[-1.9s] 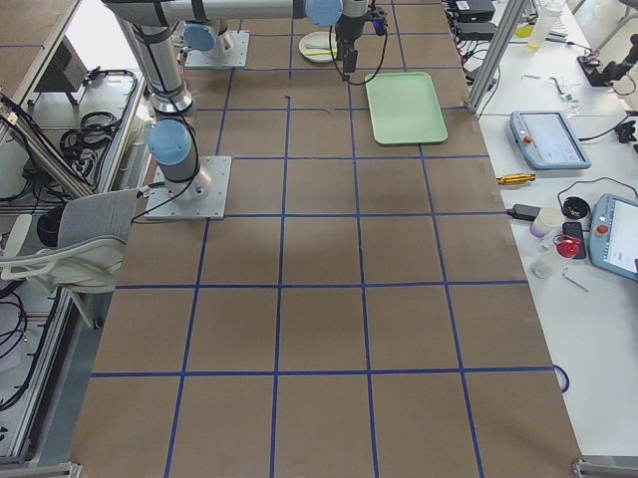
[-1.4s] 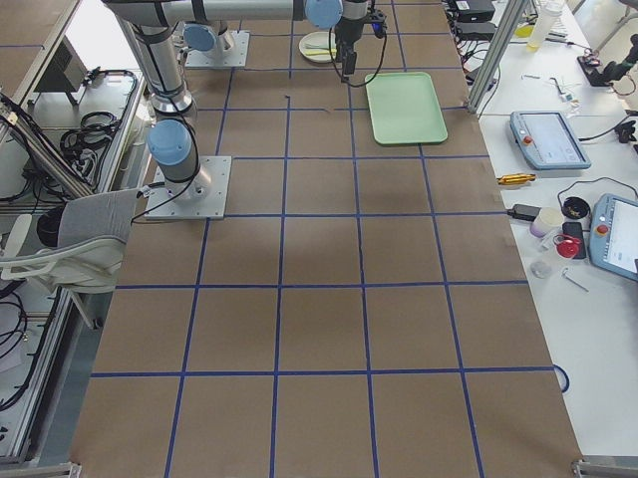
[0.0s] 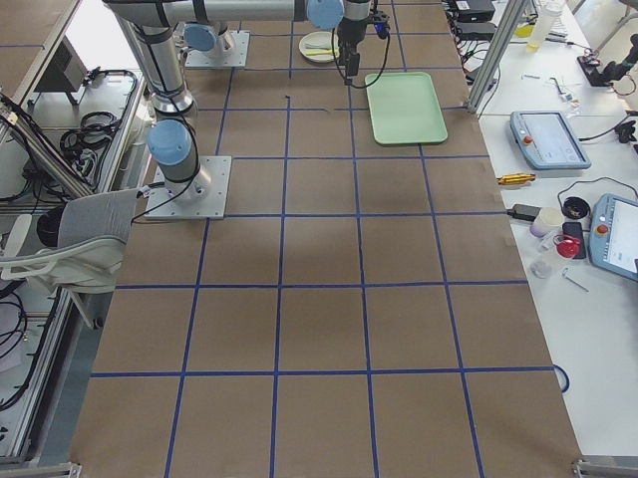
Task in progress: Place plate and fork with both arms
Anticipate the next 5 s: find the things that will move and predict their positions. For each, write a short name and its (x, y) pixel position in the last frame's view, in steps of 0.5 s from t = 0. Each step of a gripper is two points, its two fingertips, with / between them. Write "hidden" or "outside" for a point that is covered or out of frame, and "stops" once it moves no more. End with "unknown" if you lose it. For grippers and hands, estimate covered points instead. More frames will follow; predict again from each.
round white plate: (320, 47) (320, 47) (320, 47) (320, 47) (320, 47) (320, 47) (319, 47) (325, 44) (345, 38) (372, 45) (391, 74)
yellow fork: (321, 53) (321, 53) (321, 53) (321, 53) (321, 53) (321, 53) (320, 53) (326, 49) (345, 43) (371, 49) (389, 80)
pale green spoon: (318, 46) (318, 46) (318, 46) (318, 46) (318, 46) (318, 46) (317, 46) (323, 43) (343, 37) (368, 44) (386, 73)
robot's left gripper: outside/(334, 9) outside/(334, 9) outside outside/(335, 3) (321, 17)/(323, 24) (318, 28)/(318, 34) (317, 33)/(317, 37) (323, 32)/(323, 32) (340, 19)/(340, 20) (366, 29)/(366, 29) (387, 62)/(388, 62)

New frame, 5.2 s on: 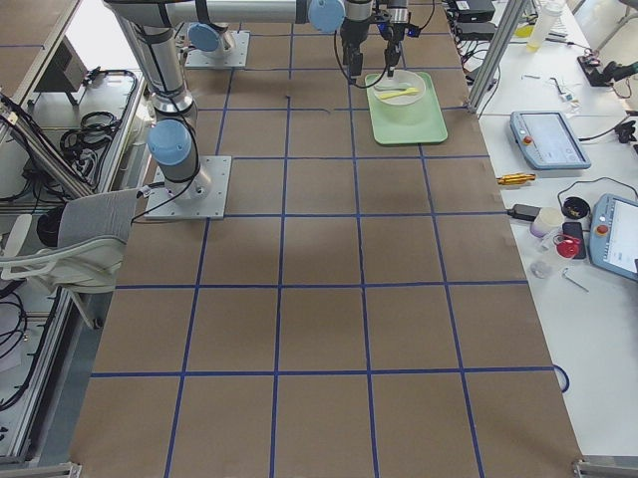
round white plate: (400, 88) (400, 92) (400, 96) stops
robot's left gripper: (389, 77)/(389, 77) (389, 88)/(389, 88) (394, 72)/(398, 75) (388, 35)/(395, 40) (374, 16)/(378, 26) (367, 19)/(370, 30) stops
robot's right gripper: (346, 65)/(352, 84) (347, 66)/(352, 84) (357, 70)/(363, 88) (394, 82)/(398, 99) (399, 91)/(404, 104) (397, 98)/(402, 109) (392, 101)/(396, 112) (391, 103)/(396, 114) stops

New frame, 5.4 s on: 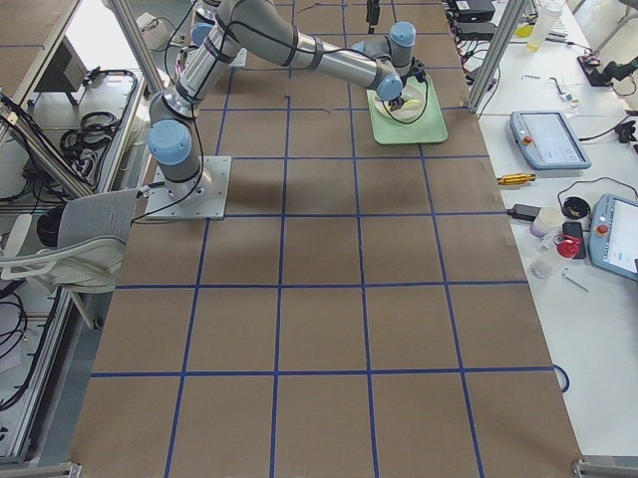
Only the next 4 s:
yellow fork: (401, 104) (405, 112) (409, 120) (414, 128) (412, 131) stops
robot's left gripper: (367, 21)/(370, 32) (367, 21)/(370, 32) (369, 22)/(372, 33) (367, 26)/(370, 37) (367, 28)/(370, 38) (363, 16)/(365, 28) (349, 6)/(353, 19) outside/(337, 10) outside/(328, 5)
robot's right gripper: (390, 106)/(392, 110) (395, 98)/(397, 102) (404, 115)/(405, 119) (404, 128)/(404, 132) (401, 123)/(402, 133) (391, 103)/(395, 122) (364, 81)/(369, 99) (345, 74)/(348, 92) (341, 64)/(344, 84)

